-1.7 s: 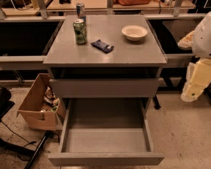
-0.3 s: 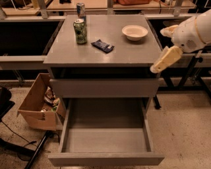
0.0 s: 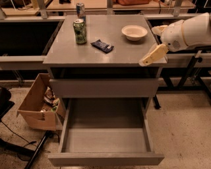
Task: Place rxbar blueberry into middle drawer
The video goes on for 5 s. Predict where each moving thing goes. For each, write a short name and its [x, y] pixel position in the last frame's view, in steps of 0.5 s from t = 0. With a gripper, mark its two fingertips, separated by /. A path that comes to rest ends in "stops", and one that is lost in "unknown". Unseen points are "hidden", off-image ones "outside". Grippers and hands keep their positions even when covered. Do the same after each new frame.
robot gripper: [141, 64]/[152, 30] [134, 61]/[146, 28] [121, 58]/[135, 28] [106, 54]/[122, 27] [98, 53]/[114, 29] [96, 54]/[112, 33] [95, 56]/[111, 35] [95, 56]/[111, 36] [96, 55]/[111, 36] [96, 54]/[110, 36] [98, 52]/[107, 40]

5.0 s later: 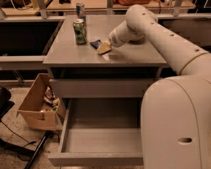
dark blue rxbar snack bar: [101, 47] [102, 46] [104, 46] [114, 47] [138, 50] [156, 58] [165, 69] [154, 85] [150, 91] [147, 96] [134, 114]
robot gripper: [98, 52]/[107, 40] [100, 50]/[104, 43] [102, 49]/[105, 44] [113, 49]/[114, 44] [138, 47]/[138, 44] [158, 55]/[157, 52] [169, 67]/[169, 64] [159, 83]/[159, 80] [155, 90]/[155, 87] [152, 94]/[152, 91] [138, 113]/[138, 110]

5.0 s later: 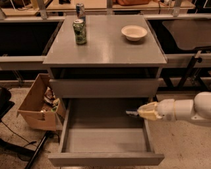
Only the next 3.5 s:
dark blue rxbar snack bar: [134, 114] [122, 123] [116, 129] [114, 130] [116, 135] [121, 142] [123, 143] [123, 143]
robot gripper: [138, 113]/[138, 110] [125, 123]/[125, 120] [118, 128]/[119, 125] [116, 129]/[117, 126] [116, 132]/[117, 124] [115, 137]/[120, 120] [117, 142]/[124, 116] [119, 143]/[125, 114]

